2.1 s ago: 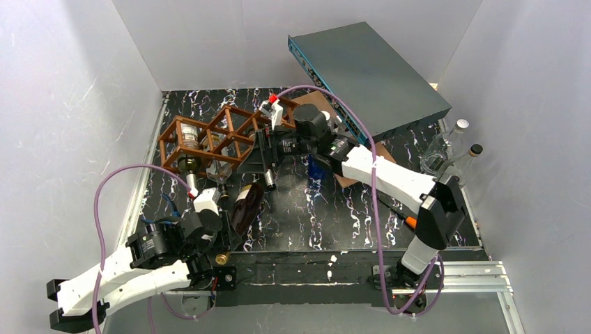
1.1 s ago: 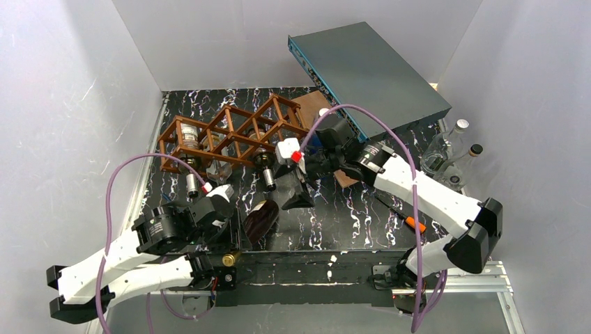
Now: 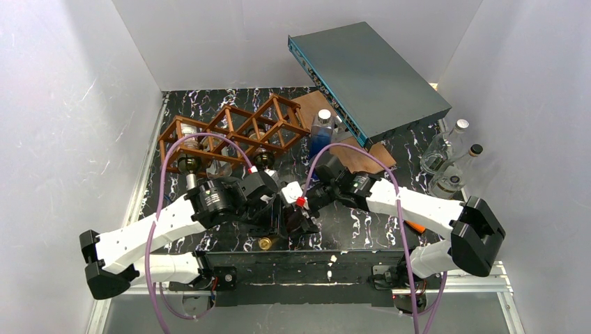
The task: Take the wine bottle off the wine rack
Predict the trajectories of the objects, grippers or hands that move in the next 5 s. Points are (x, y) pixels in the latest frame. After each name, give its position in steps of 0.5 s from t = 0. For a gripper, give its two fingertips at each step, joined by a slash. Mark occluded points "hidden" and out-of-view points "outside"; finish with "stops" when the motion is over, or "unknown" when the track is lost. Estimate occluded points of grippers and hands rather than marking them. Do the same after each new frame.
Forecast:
brown wine bottle with gold cap: (289, 225) (292, 224) (295, 222) (301, 218) (307, 209) (312, 202) (313, 203) (315, 203) (317, 204) (319, 204) (334, 201)
left gripper: (276, 239)/(284, 227) (279, 237)/(287, 225) (285, 233)/(294, 221) (297, 225)/(304, 216) (298, 220)/(292, 198) (300, 214)/(285, 184) (306, 205)/(296, 187) (312, 198)/(305, 187) (316, 195)/(309, 185) (321, 193)/(313, 183) (310, 200)/(297, 185)
right gripper: (297, 235)/(288, 220) (299, 233)/(290, 219) (306, 230)/(295, 216) (311, 224)/(299, 211) (314, 217)/(304, 200) (316, 211)/(308, 191) (319, 211)/(310, 190) (321, 210)/(312, 190) (323, 204)/(314, 188) (325, 198)/(316, 187) (337, 195)/(332, 182)

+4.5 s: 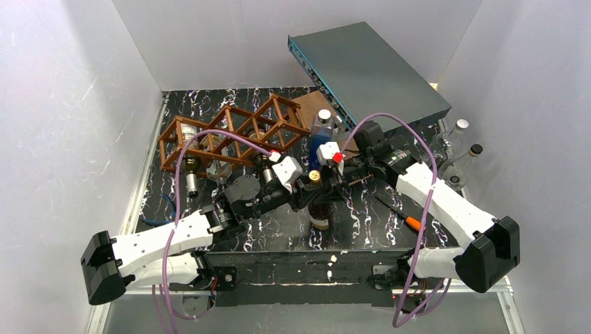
brown wine bottle with gold cap: (319, 204) (333, 202) (349, 198) (363, 194) (374, 191) (383, 186) (392, 179) (398, 173) (403, 167) stops
left gripper: (320, 193)/(313, 183) (311, 199)/(299, 185) (298, 207)/(280, 188) (289, 210)/(270, 190) (282, 212)/(264, 194) stops
right gripper: (324, 198)/(316, 187) (336, 195)/(331, 183) (350, 191)/(348, 177) (364, 184)/(362, 170) (376, 178)/(373, 164) (386, 170)/(383, 156) (395, 162)/(393, 148) (403, 156)/(401, 141) (409, 152)/(406, 137) stops

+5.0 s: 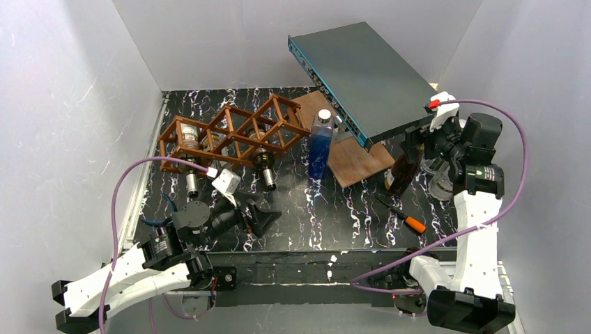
brown wine bottle with gold cap: (404, 166) (400, 172) (394, 178) (365, 190) (338, 200) stops
orange-handled screwdriver: (403, 216) (403, 216) (403, 216) (388, 223) (371, 228) (363, 227) (358, 227) stops
left gripper: (282, 214)/(264, 196) (277, 212)/(261, 196) (272, 209)/(257, 197) (270, 207)/(256, 196) (269, 206)/(255, 196) (275, 218)/(272, 202) (284, 234)/(294, 211) (288, 238)/(302, 213) (291, 236)/(305, 213) (294, 234)/(307, 213) (293, 227)/(306, 206)
right gripper: (407, 151)/(405, 135) (407, 160)/(406, 141) (405, 168)/(405, 148) (390, 175)/(395, 152) (377, 180)/(387, 156) (378, 187)/(386, 163) (380, 196)/(384, 171) (379, 201)/(383, 175) (378, 206)/(382, 178) (376, 210)/(381, 181) (359, 213)/(360, 185)

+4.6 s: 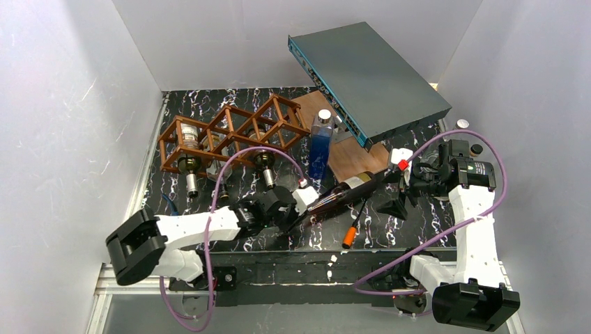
brown wine bottle with gold cap: (338, 197) (338, 197) (338, 197) (340, 196) (341, 194) (343, 192) (344, 192) (344, 191) (348, 189) (357, 184) (365, 186)
left gripper: (295, 233)/(307, 213) (293, 226)/(306, 205) (291, 218)/(304, 197) (294, 215)/(306, 193) (298, 212)/(307, 190) (301, 209)/(308, 188) (305, 206)/(309, 186) (310, 202)/(309, 184) (306, 202)/(300, 185) (293, 205)/(281, 190) (289, 207)/(275, 192)
right gripper: (376, 210)/(380, 181) (356, 213)/(358, 186) (337, 216)/(335, 191) (324, 216)/(325, 191) (320, 217)/(323, 192) (315, 214)/(322, 191) (316, 211)/(321, 190) (319, 207)/(321, 188) (329, 198)/(329, 182) (346, 184)/(344, 169) (362, 180)/(360, 166)

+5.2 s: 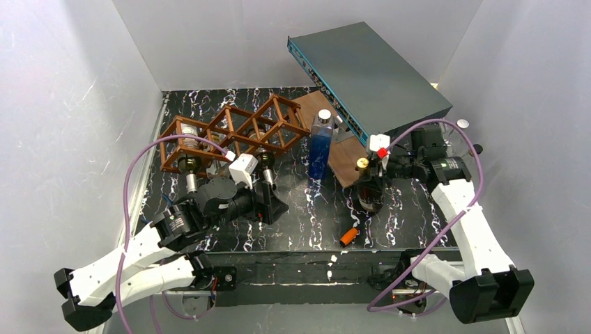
brown wine bottle with gold cap: (368, 188) (375, 188) (389, 180) (403, 172) (411, 167) stops
orange-handled screwdriver: (358, 228) (363, 231) (369, 235) (376, 239) stops
left gripper: (288, 208)/(274, 193) (286, 208)/(272, 194) (285, 209)/(271, 195) (283, 211)/(269, 197) (283, 212)/(269, 197) (283, 211)/(269, 197) (282, 211)/(268, 197) (273, 211)/(259, 198) (271, 211)/(257, 199) (272, 203)/(259, 191) (274, 201)/(261, 189)
right gripper: (369, 181)/(367, 166) (382, 180)/(378, 165) (395, 170)/(391, 155) (408, 159)/(405, 144) (414, 153)/(411, 138) (412, 152)/(410, 136) (411, 148)/(408, 133) (415, 146)/(409, 128) (394, 134)/(415, 114) (385, 135)/(401, 110) (359, 131)/(368, 106)

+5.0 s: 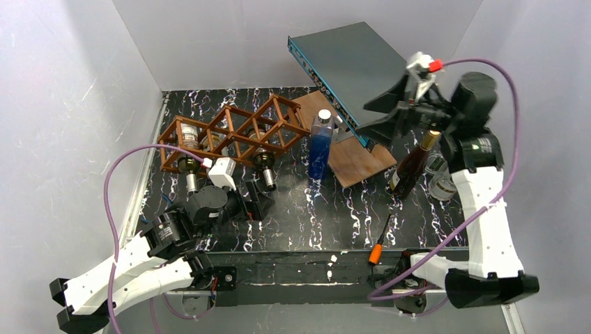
right gripper: (356, 131)/(365, 106) (337, 158)/(341, 126) (337, 184)/(335, 158) (351, 217)/(336, 190) (363, 244)/(337, 213) (371, 261)/(344, 234) (374, 270)/(348, 242) (372, 274)/(348, 244) (367, 270)/(348, 243) (347, 248)/(334, 228) (328, 228)/(319, 210)

